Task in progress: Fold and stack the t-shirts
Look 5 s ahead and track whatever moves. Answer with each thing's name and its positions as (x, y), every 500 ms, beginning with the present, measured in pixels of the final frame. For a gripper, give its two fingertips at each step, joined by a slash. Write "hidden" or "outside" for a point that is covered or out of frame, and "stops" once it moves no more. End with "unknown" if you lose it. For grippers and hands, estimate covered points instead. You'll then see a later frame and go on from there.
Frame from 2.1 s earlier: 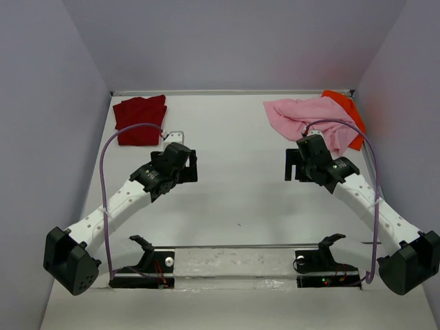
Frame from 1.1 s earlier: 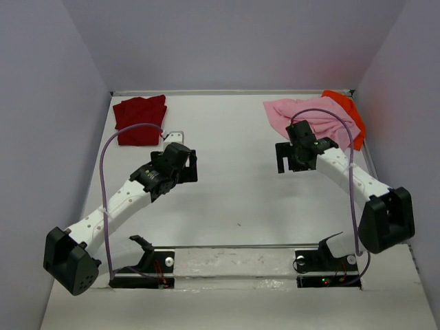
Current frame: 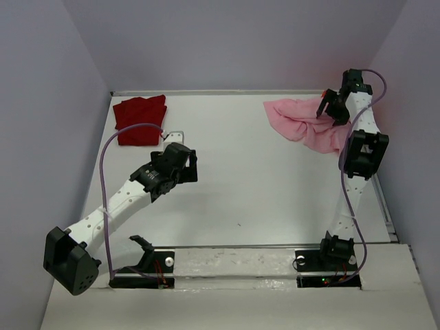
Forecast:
pink t-shirt: (313, 122) (313, 122) (312, 122) (311, 122) (288, 129) (214, 190) (250, 177) (234, 160) (226, 175) (225, 190) (225, 190)
left gripper: (193, 151)/(154, 152) (193, 150)/(153, 152) (193, 150)/(153, 152) (192, 150)/(153, 152) (192, 149)/(153, 151) (189, 148)/(149, 151) (188, 148)/(148, 151) (186, 147)/(146, 151) (186, 146)/(145, 150) (195, 148)/(156, 149) (199, 146)/(165, 148)
right gripper: (318, 117)/(334, 126) (319, 128)/(322, 129) (317, 126)/(320, 128) (316, 124)/(318, 126) (288, 131)/(291, 132) (232, 162)/(235, 162) (243, 172)/(246, 172) (233, 155)/(235, 156) (231, 161)/(246, 165) (248, 191)/(271, 193) (244, 196)/(264, 200)

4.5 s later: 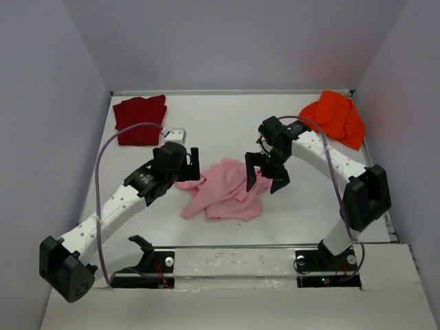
pink t-shirt: (225, 190) (225, 190) (224, 190) (221, 189) (221, 189) (226, 191) (238, 174) (238, 170) (231, 167) stops
left gripper: (195, 148)/(156, 149) (199, 146)/(165, 148) (203, 148)/(172, 149) (206, 158)/(177, 158) (207, 180)/(188, 180) (201, 173)/(197, 173) (194, 155)/(192, 155) (179, 154)/(176, 154) (171, 150)/(168, 150) (178, 151)/(175, 151) (181, 151)/(178, 151)
right gripper: (248, 191)/(272, 193) (244, 196)/(264, 200) (240, 198)/(257, 203) (245, 197)/(248, 198) (245, 197)/(248, 198) (252, 203)/(254, 204) (279, 191)/(281, 193) (290, 182)/(296, 186) (287, 168)/(302, 175) (259, 190)/(277, 199) (255, 196)/(268, 209)

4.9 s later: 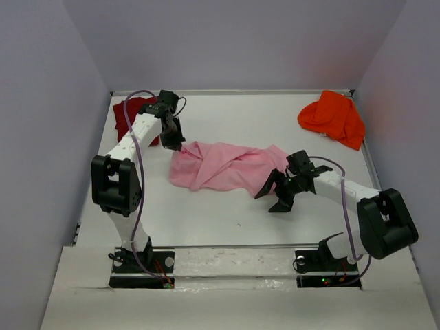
pink t-shirt: (229, 168) (229, 168) (227, 167) (237, 167) (239, 165) (230, 163) (232, 169) (233, 171) stops
left gripper: (181, 151)/(178, 151) (181, 151)/(178, 151) (180, 152)/(177, 152) (183, 154)/(180, 154) (199, 174)/(197, 175) (201, 189)/(199, 190) (217, 182)/(189, 187) (246, 178)/(221, 192) (275, 175)/(253, 197) (275, 191)/(251, 209) (275, 197)/(250, 212)
right gripper: (255, 198)/(269, 211) (256, 188)/(265, 203) (247, 184)/(252, 191) (267, 180)/(269, 182) (265, 172)/(267, 173) (253, 149)/(256, 149) (254, 149)/(256, 150) (256, 152)/(259, 153) (258, 154)/(261, 156) (257, 157)/(260, 158) (259, 158)/(261, 159)

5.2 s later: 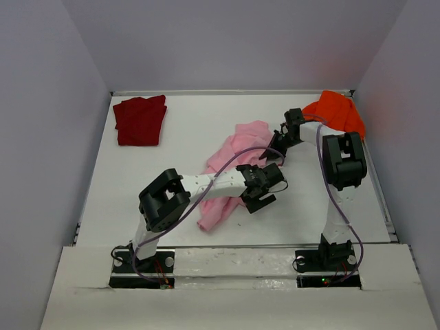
pink t-shirt: (234, 173) (238, 172) (238, 172) (238, 172) (238, 171) (237, 171) (239, 173) (240, 178) (235, 185) (234, 177) (229, 175)
left gripper: (275, 198)/(251, 212) (250, 194)/(247, 195) (268, 184)/(249, 199) (270, 189)/(249, 204) (262, 197)/(248, 206) (249, 190)/(247, 191) (238, 163)/(235, 163) (213, 138)/(210, 138) (199, 124)/(196, 124) (183, 124)/(181, 124) (179, 121)/(177, 121)
right gripper: (259, 159)/(262, 159) (274, 159)/(277, 160) (276, 160)/(278, 161) (276, 160)/(278, 161) (275, 161)/(278, 161) (273, 164)/(276, 165) (274, 174)/(277, 174) (285, 193)/(287, 194) (289, 206)/(292, 206) (292, 179)/(295, 180) (291, 171)/(294, 177)

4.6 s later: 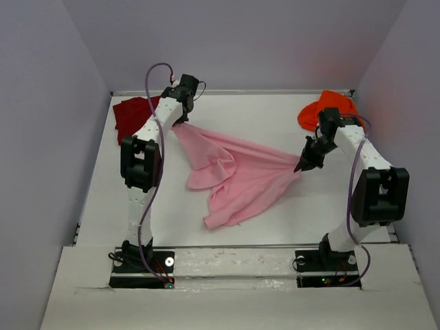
pink t-shirt: (235, 174) (228, 176) (220, 177) (214, 179) stops
right gripper: (294, 171)/(296, 172) (290, 171)/(293, 179) (287, 172)/(290, 185) (280, 168)/(285, 185) (263, 148)/(270, 160) (248, 154)/(259, 161) (249, 148)/(261, 152) (245, 146)/(255, 146) (237, 158)/(241, 157) (235, 158)/(244, 156) (233, 156)/(245, 153)

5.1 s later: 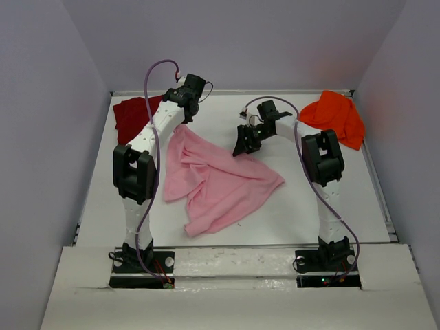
pink t-shirt: (214, 179) (215, 178) (219, 177) (225, 160) (229, 156) (234, 177) (233, 210) (230, 220) (229, 217) (229, 212) (229, 203)
left gripper: (186, 124)/(183, 124) (185, 125)/(182, 125) (184, 125)/(182, 125) (163, 128)/(161, 129) (142, 129)/(141, 131) (110, 152)/(108, 154) (96, 176)/(94, 177) (122, 170)/(121, 172) (157, 154)/(156, 157) (176, 141)/(174, 143) (185, 133)/(182, 135)
right gripper: (233, 156)/(245, 153) (239, 151)/(241, 151) (249, 142)/(252, 142) (273, 115)/(274, 117) (290, 115)/(291, 117) (321, 144)/(322, 147) (346, 164)/(347, 166) (325, 156)/(327, 159) (291, 146)/(293, 149) (280, 143)/(282, 144) (280, 137)/(282, 138)

